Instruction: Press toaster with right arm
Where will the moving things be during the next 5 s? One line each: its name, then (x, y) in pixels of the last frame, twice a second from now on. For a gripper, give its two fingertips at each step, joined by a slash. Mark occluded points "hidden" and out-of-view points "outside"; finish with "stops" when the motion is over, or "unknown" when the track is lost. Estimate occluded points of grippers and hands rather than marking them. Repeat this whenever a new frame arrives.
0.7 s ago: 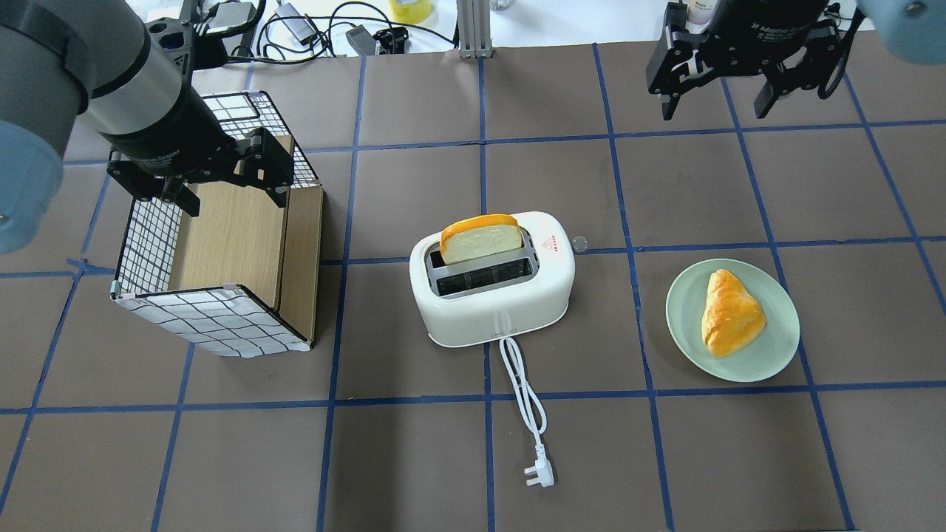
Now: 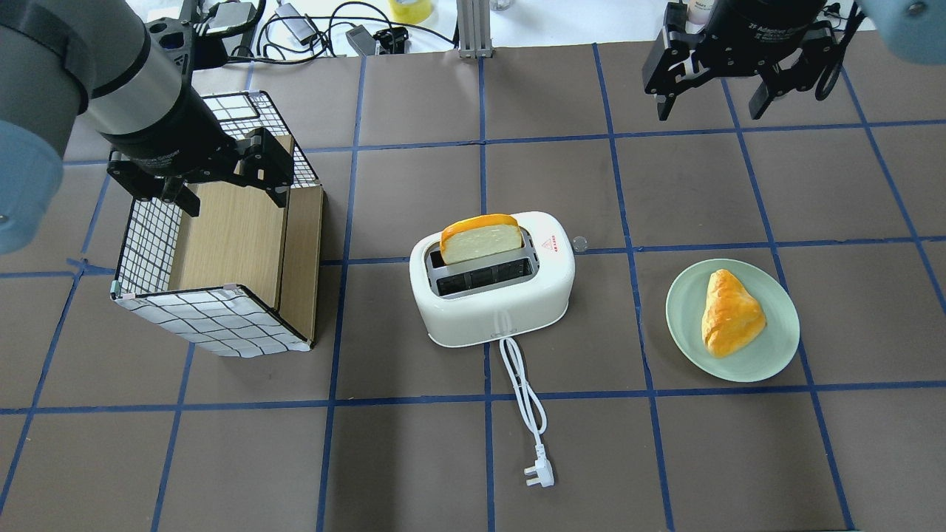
right gripper: (662, 120)/(755, 118) (662, 120)/(755, 118) (660, 121)/(753, 120) (654, 133)/(714, 135) (638, 165)/(665, 169) (609, 217)/(613, 220) (587, 238)/(591, 243) (576, 241)/(581, 247) stops

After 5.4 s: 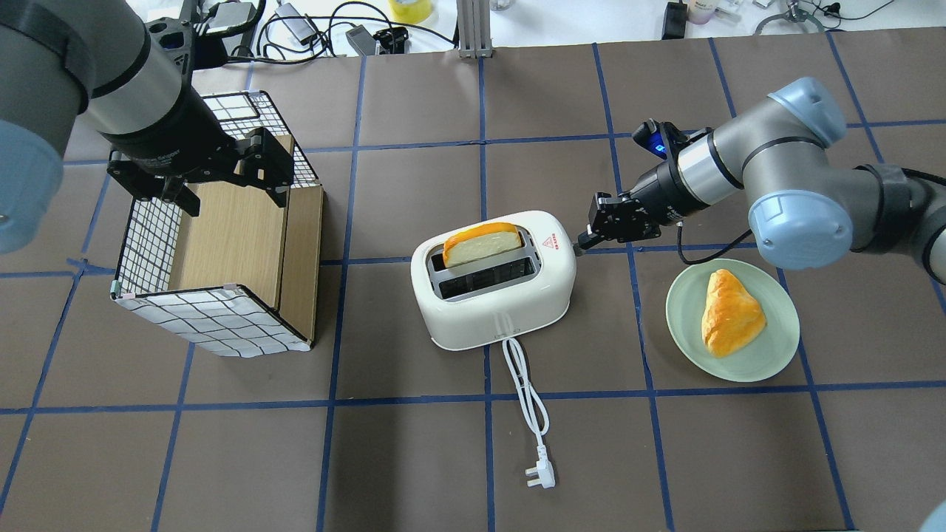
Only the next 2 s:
right gripper: (575, 242)/(579, 248) (619, 197)/(627, 201) (640, 173)/(672, 177) (660, 150)/(716, 153) (673, 136)/(742, 139)

